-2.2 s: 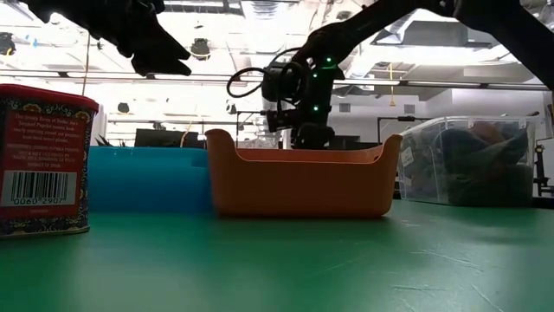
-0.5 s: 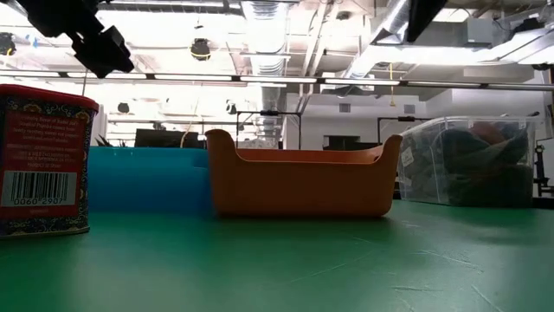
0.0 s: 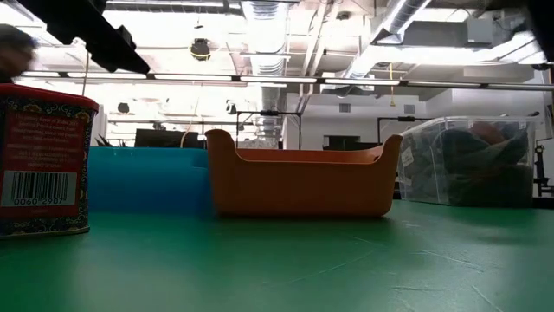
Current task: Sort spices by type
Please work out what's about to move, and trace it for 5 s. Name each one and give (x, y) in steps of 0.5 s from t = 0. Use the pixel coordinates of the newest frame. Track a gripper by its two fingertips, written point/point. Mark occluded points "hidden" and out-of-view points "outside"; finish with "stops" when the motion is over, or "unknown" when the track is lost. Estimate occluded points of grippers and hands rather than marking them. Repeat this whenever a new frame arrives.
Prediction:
white-lidded spice jar: hidden hidden hidden hidden hidden hidden (473, 74) (367, 79) (297, 121) (269, 161) (269, 161)
robot's left gripper: (147, 67)/(125, 45) (139, 79)/(117, 60) (136, 83)/(114, 65) (134, 84)/(112, 66) (134, 84)/(111, 65) (132, 87)/(109, 68) (132, 90)/(110, 74) (141, 69)/(124, 53) (137, 68)/(121, 50) (133, 74)/(118, 57) (133, 74)/(118, 57)
robot's right gripper: outside outside outside outside outside outside (481, 78)/(442, 95) (336, 58)/(326, 74) (287, 129)/(275, 133) (275, 168)/(260, 169) (309, 105)/(294, 116)

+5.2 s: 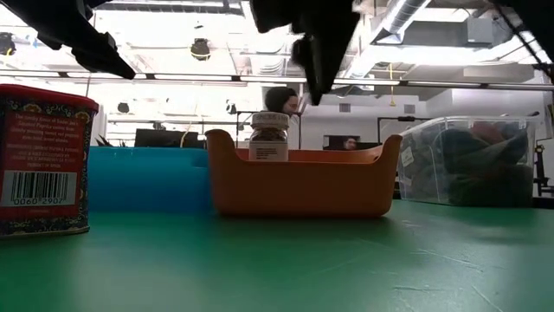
robot's right gripper: (338, 87)/(324, 102) (542, 49)/(513, 76) outside outside outside outside outside outside outside outside (436, 51)/(449, 83)

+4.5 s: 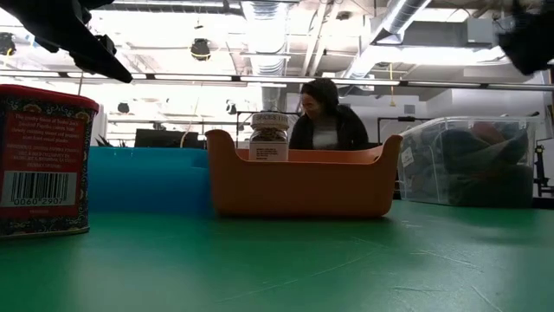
white-lidded spice jar: hidden (447, 72) (370, 81) (344, 126) (323, 161) stops
robot's left gripper: (130, 77)/(114, 62) (129, 80)/(112, 65) (130, 80)/(115, 66) (135, 80)/(123, 68) (131, 84)/(120, 72) (132, 83)/(120, 71) (129, 45)/(103, 11) (62, 78)/(33, 48) outside outside (1, 109)/outside
robot's right gripper: outside (436, 51)/(449, 83) (365, 67)/(374, 90) (336, 107)/(339, 121) (327, 142)/(324, 150) (377, 83)/(375, 98) (481, 47)/(467, 67) (420, 103)/(417, 101) (357, 101)/(368, 87) (347, 103)/(360, 90) (346, 102)/(359, 89)

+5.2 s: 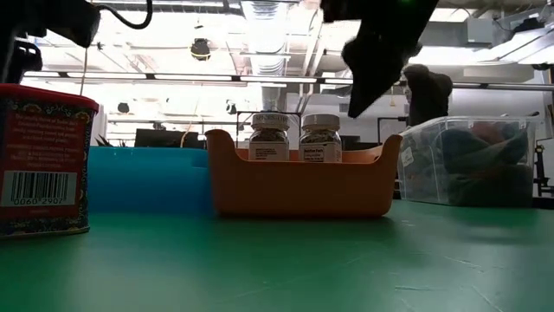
white-lidded spice jar: (320, 162) (319, 162) (319, 162) (319, 162) (319, 162) (319, 162) (319, 162) (312, 161) (307, 160) stops
black-lidded jar of tan spice: hidden hidden hidden hidden hidden hidden hidden (71, 78) (109, 146) (113, 163) (113, 164)
robot's left gripper: outside outside outside outside outside outside outside (82, 84)/(83, 68) (116, 144)/(114, 137) (119, 154)/(114, 145) (152, 93)/(145, 76)
robot's right gripper: (352, 117)/(364, 100) (342, 127)/(352, 109) (338, 128)/(349, 111) (338, 128)/(349, 111) (338, 127)/(348, 110) (338, 127)/(348, 110) (337, 127)/(348, 110) (328, 125)/(339, 109) (323, 123)/(334, 108) (324, 122)/(336, 107) (331, 121)/(342, 104)

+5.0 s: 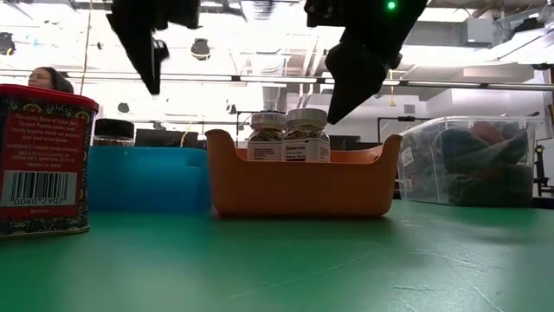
black-lidded jar of red spice: hidden hidden hidden hidden hidden hidden hidden hidden (169, 111) (175, 140) (179, 163)
robot's left gripper: (152, 93)/(145, 76) outside outside outside outside outside outside (138, 74)/(121, 66) (173, 120)/(159, 115) (177, 148)/(164, 142) (178, 155)/(157, 147)
robot's right gripper: (331, 121)/(342, 104) (351, 98)/(366, 74) (352, 49)/(373, 37) (338, 53)/(360, 41) (337, 52)/(359, 40) (336, 52)/(358, 40) (336, 52)/(358, 40) (337, 52)/(358, 40) (353, 57)/(374, 43) (366, 73)/(384, 55) (366, 68)/(385, 51)

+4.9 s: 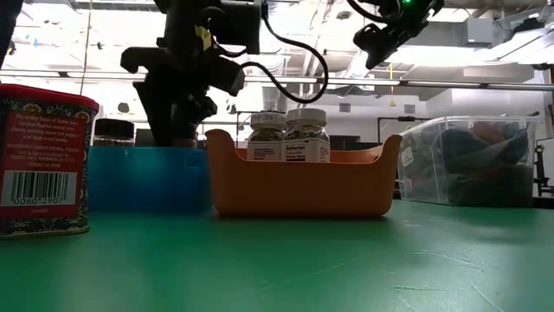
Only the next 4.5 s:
robot's left gripper: (177, 154)/(158, 147) (173, 106)/(153, 95) (9, 34)/outside outside outside outside outside outside outside (6, 72)/outside
robot's right gripper: (366, 68)/(385, 51) (366, 67)/(385, 50) (364, 66)/(384, 50) (360, 65)/(381, 50) (351, 65)/(371, 50) (351, 65)/(371, 51) (351, 66)/(371, 51) (351, 66)/(370, 51) (345, 66)/(364, 52) (343, 66)/(363, 53)

